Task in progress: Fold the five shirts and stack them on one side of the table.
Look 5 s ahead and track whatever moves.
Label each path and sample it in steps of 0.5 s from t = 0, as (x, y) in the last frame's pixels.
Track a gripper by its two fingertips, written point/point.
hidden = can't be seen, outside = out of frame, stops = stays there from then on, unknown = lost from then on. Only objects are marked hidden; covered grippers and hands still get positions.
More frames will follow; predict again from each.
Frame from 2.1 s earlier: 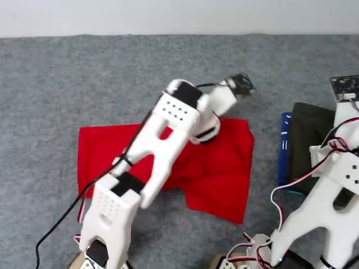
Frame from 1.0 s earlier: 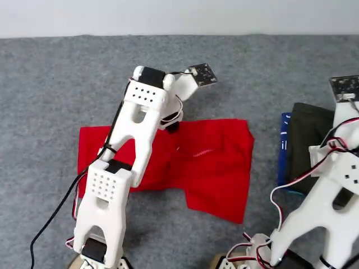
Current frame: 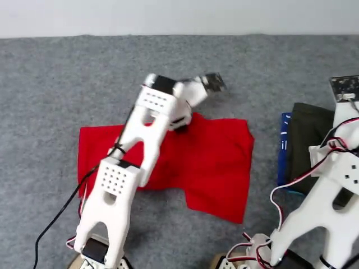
red shirt: (169, 163) (169, 164) (169, 164) (169, 164) (169, 164) (169, 162) (168, 160) (166, 157) (164, 155) stops
left gripper: (179, 130)/(177, 125) (197, 134)/(195, 129) (234, 167)/(232, 161) (229, 185)/(228, 174) (225, 203)/(224, 187) (223, 206)/(222, 193) (222, 195)/(221, 191) (214, 175)/(213, 171) (206, 155)/(205, 150) (207, 164)/(205, 159) (207, 174)/(206, 168)

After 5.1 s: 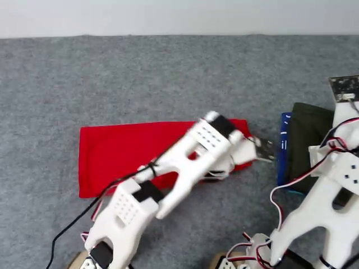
red shirt: (164, 154) (164, 154) (164, 154) (164, 154) (163, 154) (163, 154) (163, 154) (184, 151) (200, 144) (204, 147) (204, 151)
left gripper: (208, 175)/(206, 170) (192, 157)/(191, 152) (191, 143)/(188, 138) (109, 142)/(97, 132) (108, 145)/(99, 138) (107, 149)/(100, 144) (105, 152)/(102, 150) (158, 140)/(155, 138) (202, 135)/(199, 132) (212, 128)/(203, 120) (216, 132)/(206, 124)
right gripper: (319, 162)/(324, 162) (319, 162)/(324, 162) (319, 162)/(324, 162) (319, 162)/(324, 162) (318, 162)/(323, 162) (317, 163)/(323, 163) (317, 163)/(322, 163) (316, 164)/(322, 164) (312, 169)/(317, 168) stops

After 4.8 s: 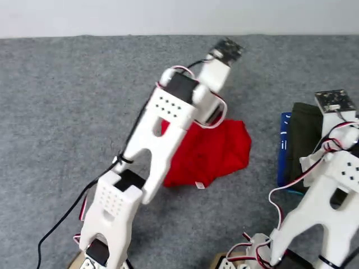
left gripper: (212, 123)/(200, 113) (220, 142)/(213, 136) (230, 150)/(226, 146) (212, 143)/(209, 139) (222, 160)/(219, 155) (219, 143)/(215, 138) (228, 140)/(224, 136) (235, 139)/(231, 135) (234, 133)/(230, 129) (225, 121)/(221, 118) (172, 100)/(166, 98)
right gripper: (311, 170)/(316, 169) (314, 171)/(319, 171) (316, 173)/(321, 173) (316, 173)/(321, 173) (316, 173)/(322, 173) (317, 172)/(322, 172) (318, 171)/(323, 171) (318, 171)/(323, 171) (318, 171)/(323, 171) (313, 169)/(318, 169) (291, 161)/(296, 161)

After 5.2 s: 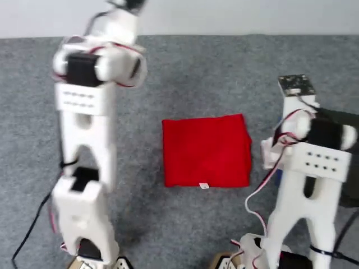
red shirt: (206, 152) (206, 152) (206, 151) (206, 147) (208, 140) (211, 132) (211, 131) (211, 131) (213, 127) (226, 124) (268, 123)
left gripper: (138, 92)/(132, 91) (68, 126)/(62, 125) (53, 136)/(47, 135) (53, 140)/(47, 139) (54, 141)/(48, 140) stops
right gripper: (278, 156)/(283, 156) (242, 155)/(248, 154) (230, 152)/(239, 151) (230, 147)/(239, 144) (232, 133)/(239, 127) (231, 112)/(236, 104) (225, 109)/(236, 108) (204, 117)/(223, 121) (209, 121)/(221, 124) (229, 115)/(233, 117) (273, 111)/(277, 112)

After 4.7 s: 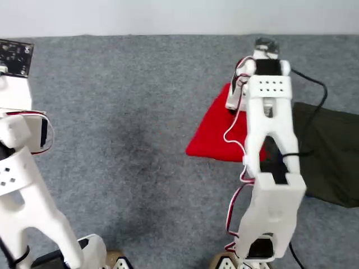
red shirt: (237, 123) (296, 122) (324, 140) (337, 153) (338, 151) (337, 151) stops
left gripper: (56, 142)/(49, 141) (56, 143)/(50, 142) (57, 144)/(51, 143) (58, 145)/(52, 144) (58, 145)/(52, 144) (58, 145)/(52, 144) (58, 145)/(52, 144) (58, 145)/(52, 144) (56, 137)/(50, 137) (55, 129)/(49, 130) (67, 137)/(61, 139)
right gripper: (241, 112)/(245, 113) (302, 110)/(306, 111) (333, 130)/(337, 131) (347, 145)/(351, 146) (347, 145)/(351, 146) (344, 140)/(351, 142) (340, 135)/(351, 138) (337, 130)/(351, 134) (320, 127)/(333, 130) (303, 124)/(315, 126) (286, 162)/(295, 164)

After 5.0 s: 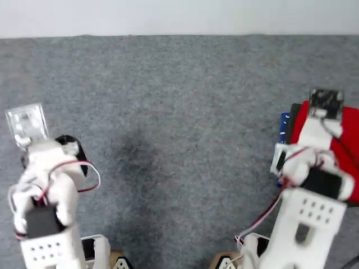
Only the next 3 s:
left gripper: (67, 137)/(61, 139) (97, 153)/(91, 155) (102, 161)/(96, 163) (104, 175)/(98, 176) (105, 183)/(100, 184) stops
right gripper: (286, 162)/(295, 164) (262, 172)/(268, 173) (248, 186)/(255, 187) (248, 193)/(254, 194) (247, 197)/(253, 198) stops

